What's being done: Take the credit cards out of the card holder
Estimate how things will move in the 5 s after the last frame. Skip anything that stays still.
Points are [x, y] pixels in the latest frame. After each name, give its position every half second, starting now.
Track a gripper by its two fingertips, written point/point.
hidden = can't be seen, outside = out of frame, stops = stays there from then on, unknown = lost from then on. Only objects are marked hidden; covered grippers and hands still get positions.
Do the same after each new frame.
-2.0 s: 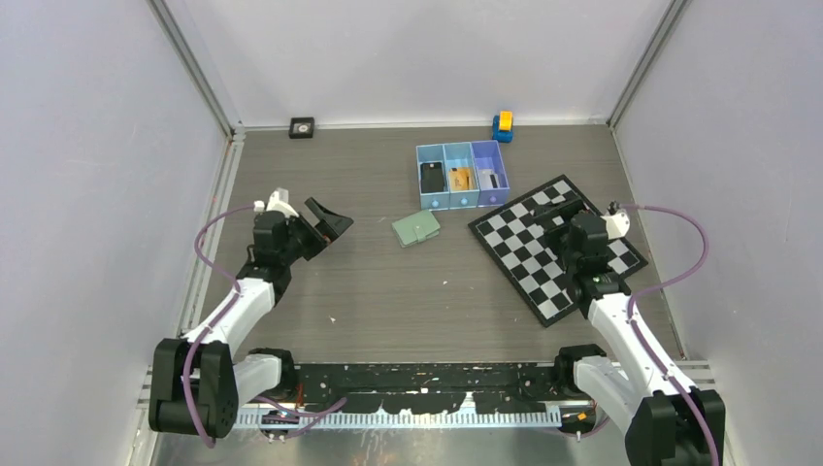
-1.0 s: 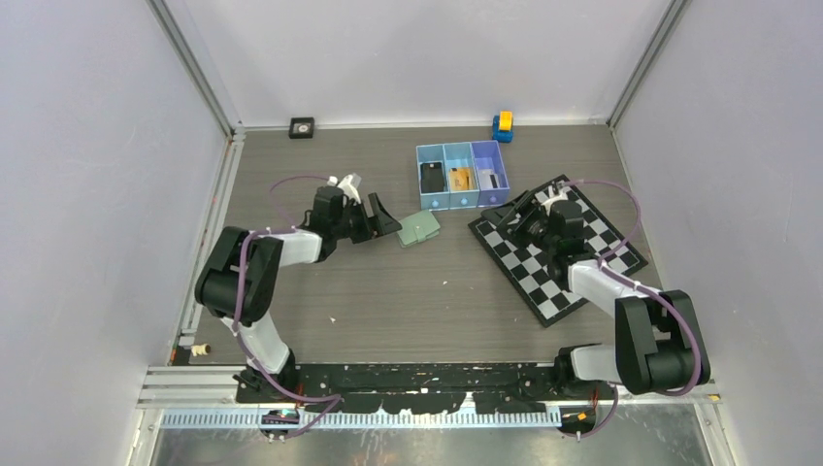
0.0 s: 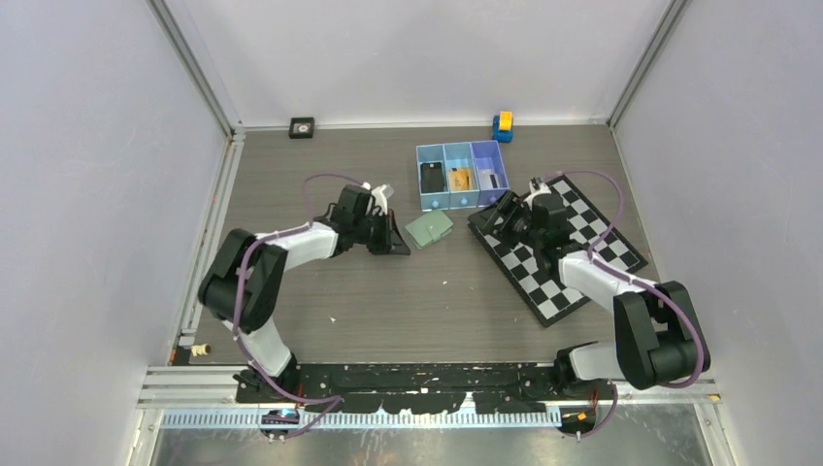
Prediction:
green card holder: [428, 229] [428, 229] [426, 229] [421, 232] [412, 250] [414, 254] [415, 246] [406, 246] [406, 243] [413, 240] [420, 237]
robot's left gripper: [409, 251]/[409, 251] [402, 240]/[409, 240] [389, 239]/[400, 238] [383, 238]/[395, 236] [380, 240]/[395, 238] [392, 249]/[407, 246] [391, 237]/[403, 234] [394, 223]/[403, 222] [406, 228]/[409, 223] stops
robot's right gripper: [470, 218]/[486, 229] [451, 222]/[472, 229] [437, 218]/[455, 220] [440, 225]/[441, 225] [429, 243]/[429, 243] [433, 244]/[433, 244] [425, 241]/[426, 241] [415, 235]/[416, 235] [423, 230]/[423, 230] [437, 215]/[437, 215] [432, 216]/[450, 218]

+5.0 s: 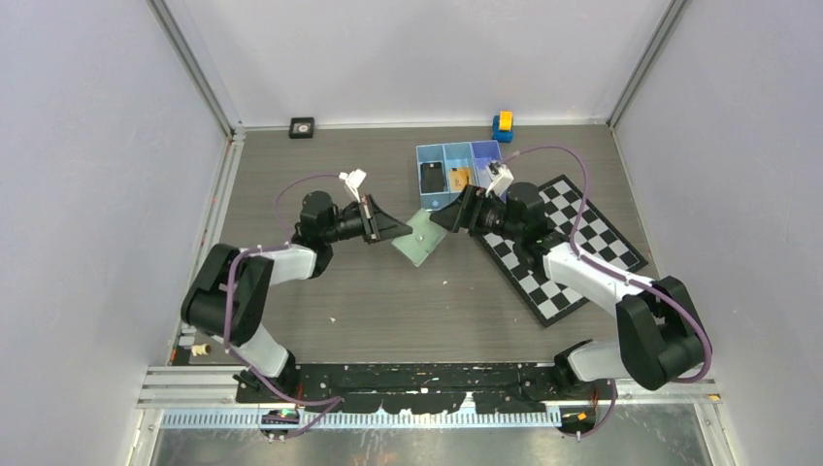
green card holder: [420, 237] [403, 233] [400, 237] [393, 236] [395, 233] [398, 234] [401, 233] [403, 235] [405, 241] stops
robot's left gripper: [410, 228]/[410, 228] [395, 227]/[396, 227] [394, 232]/[395, 232] [385, 231]/[386, 231] [384, 228]/[385, 229] [390, 231]/[391, 231] [392, 229]/[393, 229] [392, 229]/[393, 229] [378, 232]/[397, 230] [380, 247]/[405, 247] [391, 242]/[419, 247]
robot's right gripper: [432, 217]/[451, 218] [406, 237]/[430, 235] [404, 236]/[424, 236] [402, 232]/[412, 232] [426, 241]/[446, 242] [415, 237]/[438, 235] [412, 246]/[426, 245] [417, 245]/[419, 245] [422, 246]/[422, 246] stops

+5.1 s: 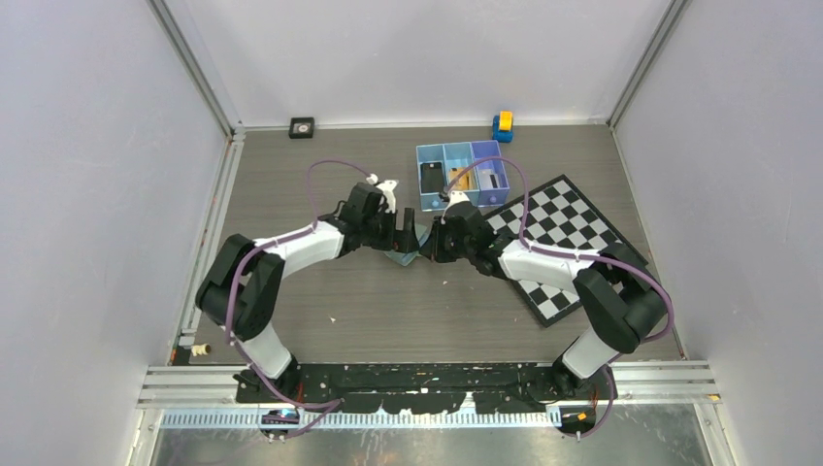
green card holder: [406, 247] [408, 244] [412, 244] [418, 250] [420, 251] [421, 251] [425, 252] stops
robot's left gripper: [391, 243]/[419, 246] [399, 240]/[403, 240] [395, 238]/[398, 238] [402, 242]/[403, 242] [403, 245]/[408, 243] [403, 246]/[410, 244] [406, 250]/[412, 248] [412, 249]/[416, 247] [412, 251]/[421, 249] stops
robot's right gripper: [423, 251]/[424, 251] [426, 248]/[427, 248] [441, 241]/[442, 241] [432, 238]/[454, 242] [427, 241]/[436, 243] [427, 247]/[432, 248] stops

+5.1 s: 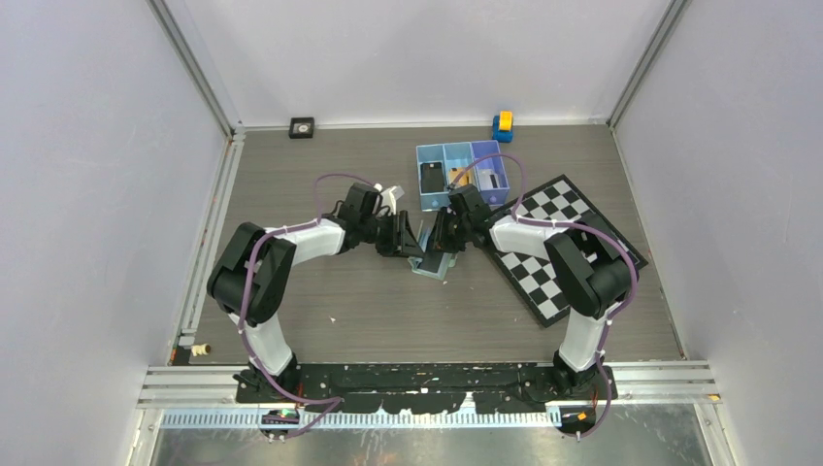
robot's left gripper: [415, 255]/[423, 254] [414, 255]/[424, 253] [412, 252]/[422, 249] [412, 251]/[422, 249] [412, 252]/[422, 249] [407, 253]/[415, 252] [405, 255]/[406, 254] [412, 254]/[412, 254] [412, 254]/[413, 254] [405, 254]/[405, 254] [404, 253]/[405, 253]

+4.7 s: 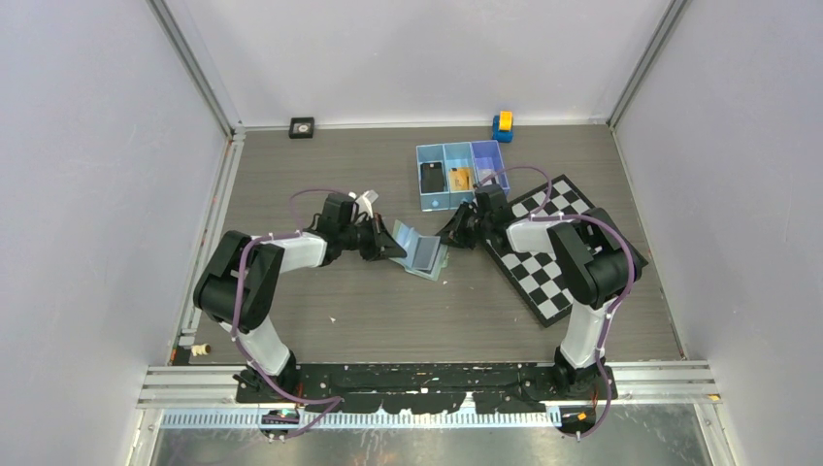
green card holder: [419, 251] [418, 254] [417, 256] [416, 258] [415, 259] [414, 259] [418, 259] [416, 249] [414, 239] [416, 235] [421, 235]
black credit card: hidden hidden hidden hidden [409, 252] [407, 251] [409, 251] [408, 242] [406, 231] [410, 230] [414, 230]
robot's left gripper: [404, 253]/[405, 253] [403, 255]/[404, 254] [402, 254]/[404, 253] [395, 251]/[409, 245] [397, 246]/[411, 239] [400, 250]/[408, 245] [402, 249]/[403, 248] [390, 246]/[391, 245] [397, 231]/[397, 230] [401, 227]/[401, 226] [404, 229]/[404, 229]
robot's right gripper: [434, 239]/[436, 240] [433, 243]/[436, 245] [426, 251]/[437, 253] [417, 254]/[437, 256] [411, 253]/[438, 255] [408, 249]/[435, 253] [419, 244]/[447, 248] [417, 235]/[438, 238] [412, 238]/[424, 242] [413, 231]/[420, 237] [420, 232]/[420, 233]

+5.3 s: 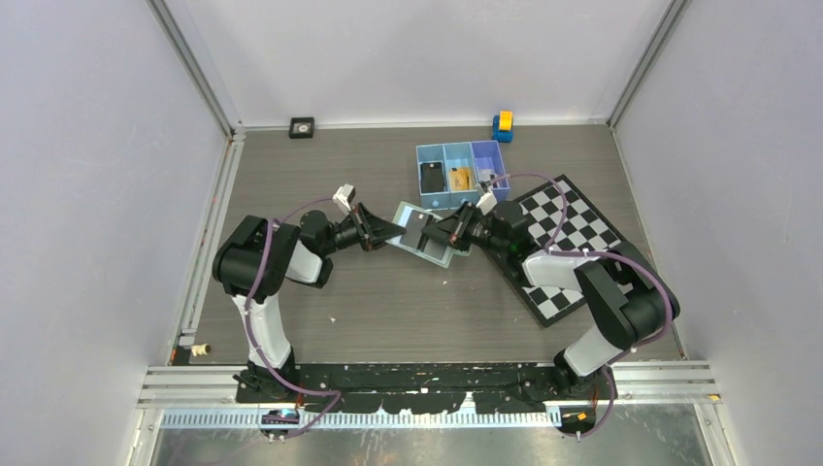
green card holder: [423, 234] [413, 233] [406, 233] [403, 236] [401, 242] [401, 251] [404, 253] [409, 253] [413, 252] [415, 248] [413, 239]
black credit card: [417, 230] [424, 229] [432, 225] [442, 211] [453, 184] [457, 175] [441, 170] hidden hidden hidden [433, 176]
robot's left gripper: [405, 231]/[405, 228] [397, 226]/[397, 225] [391, 225]/[391, 225] [388, 229]/[389, 228] [388, 235]/[389, 234] [385, 245]/[385, 245] [388, 247]/[389, 247] [393, 245]/[393, 245] [395, 246]/[395, 246] [409, 228]/[410, 227] [403, 230]/[404, 229]
robot's right gripper: [424, 229]/[424, 230] [432, 229]/[432, 229] [441, 228]/[441, 228] [449, 211]/[449, 211] [463, 181]/[463, 182] [463, 172]/[463, 172] [446, 163]/[446, 163] [435, 169]/[436, 170] [432, 180]/[444, 183] [405, 208]/[420, 209] [429, 226]/[458, 227]

